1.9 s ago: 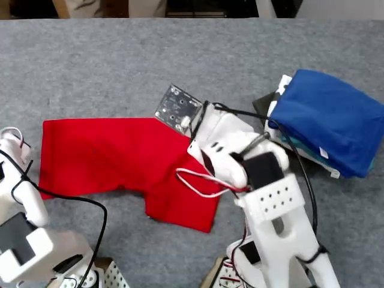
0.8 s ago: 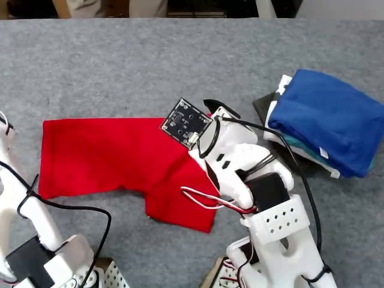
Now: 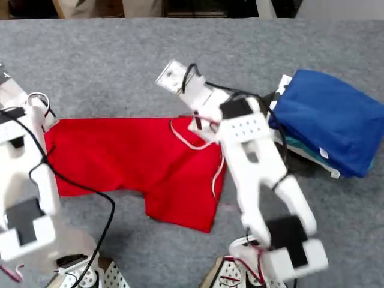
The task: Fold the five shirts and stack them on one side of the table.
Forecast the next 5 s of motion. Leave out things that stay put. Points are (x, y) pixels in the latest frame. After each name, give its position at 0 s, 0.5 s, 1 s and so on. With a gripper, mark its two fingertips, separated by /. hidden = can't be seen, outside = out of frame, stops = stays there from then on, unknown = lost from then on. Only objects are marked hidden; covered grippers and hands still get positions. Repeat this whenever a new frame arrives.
left gripper: (46, 131)/(56, 122) (53, 129)/(61, 123) (52, 128)/(59, 122) (44, 129)/(53, 120) (41, 160)/(50, 153) (38, 166)/(45, 159) stops
right gripper: (203, 128)/(215, 120) (214, 128)/(222, 122) (221, 126)/(228, 120) (205, 133)/(215, 126) (187, 193)/(190, 180) (177, 223)/(178, 208) (173, 226)/(175, 211) (171, 225)/(173, 210) (169, 222)/(170, 210) (170, 216)/(171, 212) (173, 198)/(174, 194)

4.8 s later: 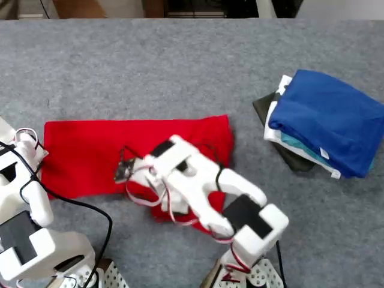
red shirt: (143, 164) (138, 159) (135, 155) stops
right gripper: (176, 209)/(177, 205) (169, 182)/(169, 177) (164, 157)/(165, 152) (166, 148)/(166, 139) (173, 165)/(174, 154) (177, 165)/(178, 155) (172, 141)/(174, 132) (168, 129)/(171, 122) (165, 127)/(169, 121) (162, 125)/(168, 120) (163, 128)/(169, 123)

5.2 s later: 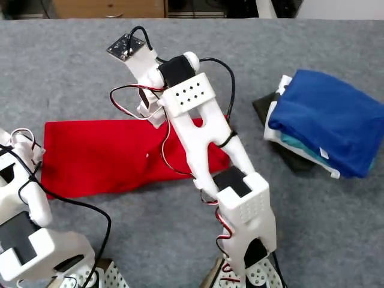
left gripper: (34, 166)/(41, 158) (32, 165)/(40, 156) (30, 165)/(40, 153) (31, 168)/(45, 157) (30, 163)/(45, 153) (30, 161)/(37, 156) (30, 161)/(33, 157) (31, 163)/(35, 160) (32, 165)/(36, 162) stops
right gripper: (164, 129)/(170, 124) (184, 131)/(190, 126) (205, 148)/(211, 143) (223, 158)/(230, 153) (228, 158)/(235, 153) stops

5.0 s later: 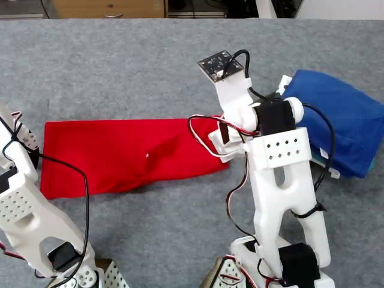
left gripper: (33, 167)/(37, 164) (10, 170)/(13, 166) (16, 165)/(21, 161) (30, 144)/(36, 138) (27, 130)/(33, 124) (36, 141)/(43, 136) (38, 143)/(44, 138) (40, 148)/(47, 143) (41, 151)/(62, 146) (42, 159)/(65, 156) (41, 158)/(61, 156)
right gripper: (227, 156)/(235, 153) (227, 156)/(235, 153) (227, 156)/(235, 153) (230, 157)/(239, 151) (240, 149)/(249, 142) (238, 152)/(246, 147) (231, 150)/(240, 145) stops

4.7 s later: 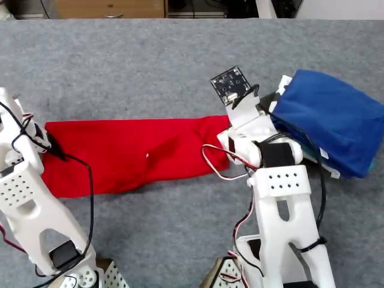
red shirt: (134, 154) (123, 154) (112, 154) (108, 153) (131, 152) (142, 153) (145, 155) (144, 157) (133, 153) (127, 151) (127, 151)
left gripper: (42, 162)/(66, 160) (40, 155)/(57, 153) (39, 148)/(49, 146) (51, 140)/(56, 138) (122, 137)/(127, 137) (159, 141)/(164, 142) (134, 135)/(142, 134) (102, 128)/(111, 127) (89, 129)/(97, 128) (68, 125)/(77, 121) (33, 127)/(47, 121)
right gripper: (232, 150)/(241, 145) (231, 150)/(240, 145) (231, 150)/(240, 145) (230, 152)/(239, 146) (237, 156)/(246, 150) (240, 156)/(249, 150) (228, 153)/(237, 147) (207, 146)/(216, 140) (182, 131)/(189, 125) (179, 134)/(186, 128) (176, 179)/(184, 170)

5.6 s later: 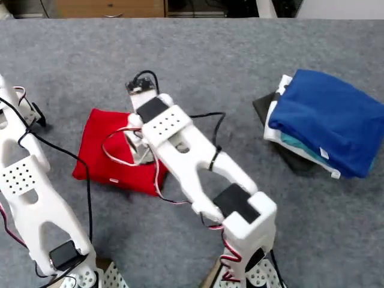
red shirt: (127, 151) (127, 151) (135, 146) (166, 123) (221, 105) (283, 94) (332, 88) (330, 101) stops
left gripper: (31, 131)/(46, 126) (32, 131)/(46, 126) (32, 131)/(47, 126) (32, 131)/(47, 126) (33, 131)/(47, 126) (33, 131)/(47, 126) (33, 131)/(48, 125) (36, 131)/(50, 126) (46, 133)/(60, 129) (47, 140)/(60, 136) (48, 144)/(61, 140)
right gripper: (140, 164)/(157, 159) (130, 164)/(139, 162) (137, 153)/(142, 151) (169, 124)/(174, 122) (226, 106)/(230, 105) (292, 99)/(296, 99) (346, 93)/(352, 96) (352, 96)/(366, 102) (349, 107)/(360, 113) (307, 138)/(301, 137) (282, 157)/(265, 151)

